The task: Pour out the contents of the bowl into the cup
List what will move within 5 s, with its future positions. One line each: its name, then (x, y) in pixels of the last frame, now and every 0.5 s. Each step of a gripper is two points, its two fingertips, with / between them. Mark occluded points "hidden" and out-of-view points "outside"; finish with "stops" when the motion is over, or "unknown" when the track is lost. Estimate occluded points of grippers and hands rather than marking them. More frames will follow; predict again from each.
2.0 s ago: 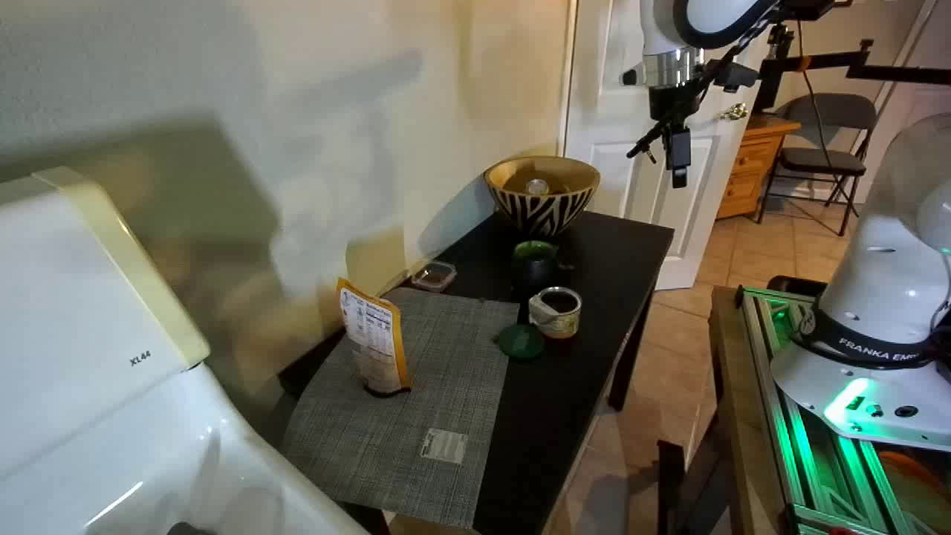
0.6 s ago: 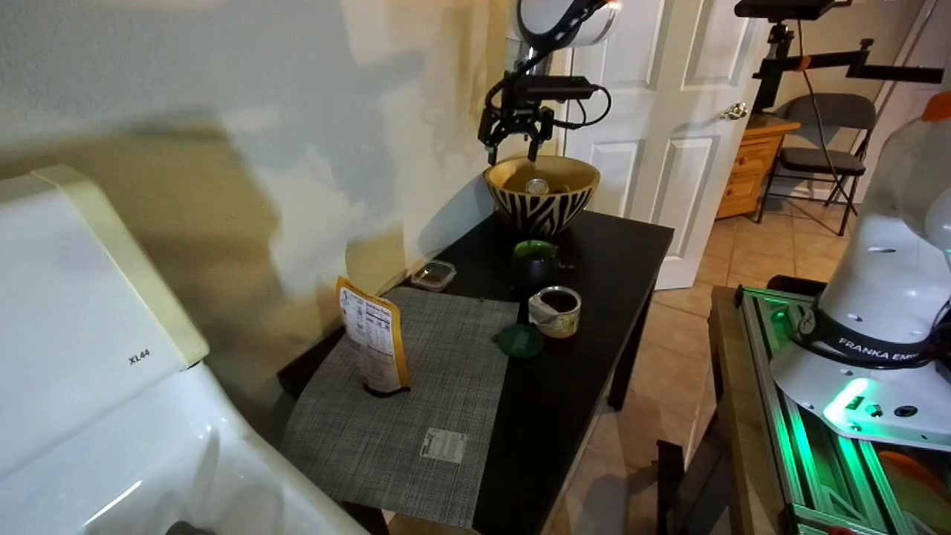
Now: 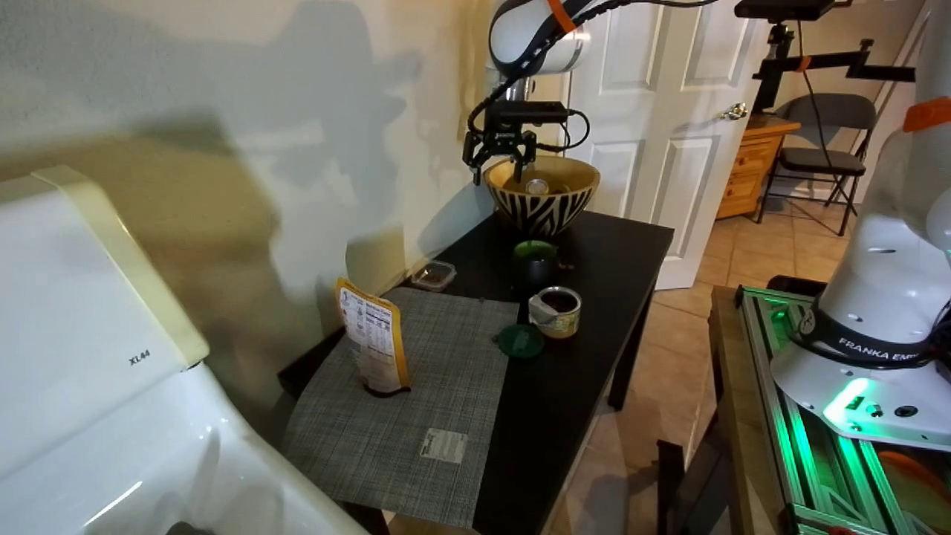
small clear plastic bowl: (432, 276) (432, 276) (432, 276) (432, 276) (432, 276) (429, 274) (423, 272) (432, 254) (456, 232) (511, 211) (554, 198)
gripper: (516, 181)/(479, 184) (480, 226)/(443, 225) (467, 252)/(430, 251) (463, 260)/(434, 260) (460, 266)/(439, 268) (453, 275)/(444, 276) (447, 275)/(443, 276) (456, 255)/(452, 256) (480, 233)/(476, 234) (540, 209)/(536, 210) (580, 198)/(576, 200)

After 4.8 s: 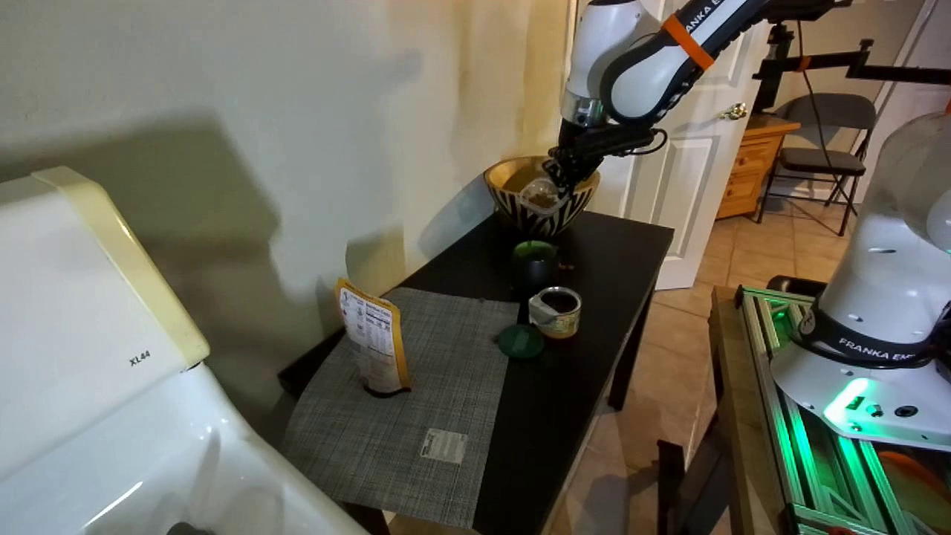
small clear plastic bowl: (542, 198) (571, 199) (572, 198) (573, 196) (570, 197) (566, 197) (559, 201) (555, 208) stops
gripper: (566, 198)/(562, 199) (598, 193)/(594, 195) (600, 188)/(596, 191) (597, 185)/(594, 188) (586, 179)/(584, 182) (581, 177)/(579, 181) (570, 175)/(569, 180) (560, 178)/(560, 183) (556, 178)/(557, 183) stops

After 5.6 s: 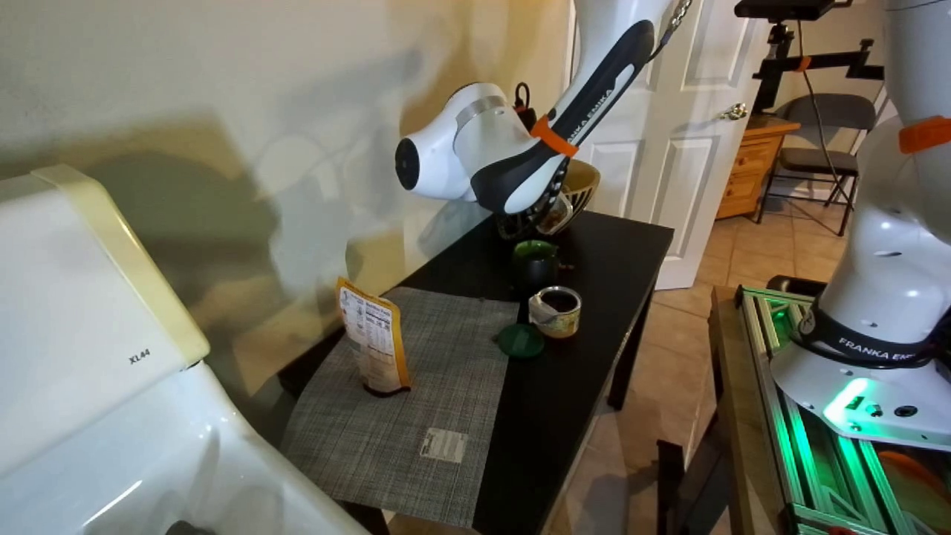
small clear plastic bowl: (553, 214) (546, 210) (541, 207) (537, 205) (536, 204) hidden hidden (543, 188) (547, 182) (547, 177) (525, 177)
gripper: (549, 181)/(550, 186) (541, 180)/(543, 185) (532, 174)/(534, 178) (527, 170)/(529, 174) (526, 163)/(529, 168) (529, 158)/(532, 162) (527, 158)/(531, 163) (538, 158)/(540, 163) (566, 158)/(566, 163) (557, 152)/(556, 156) (544, 151)/(543, 154)

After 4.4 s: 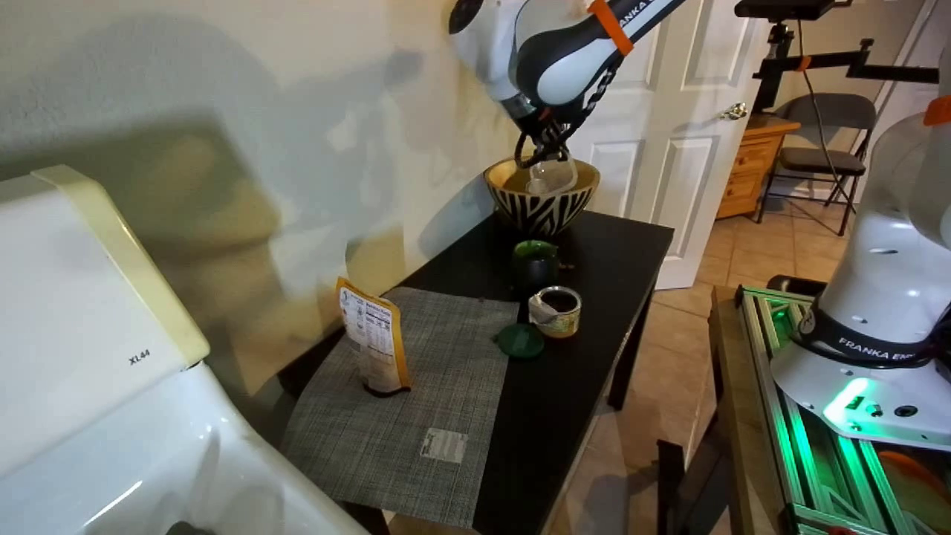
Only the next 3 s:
small clear plastic bowl: (551, 177) (529, 177) (483, 188) (447, 228) (442, 262) (447, 280) (452, 296)
gripper: (564, 153)/(563, 157) (547, 151)/(546, 154) (493, 162)/(491, 165) (456, 227)/(455, 230) (450, 251)/(449, 253) (460, 272)/(459, 275) (466, 273)/(461, 283)

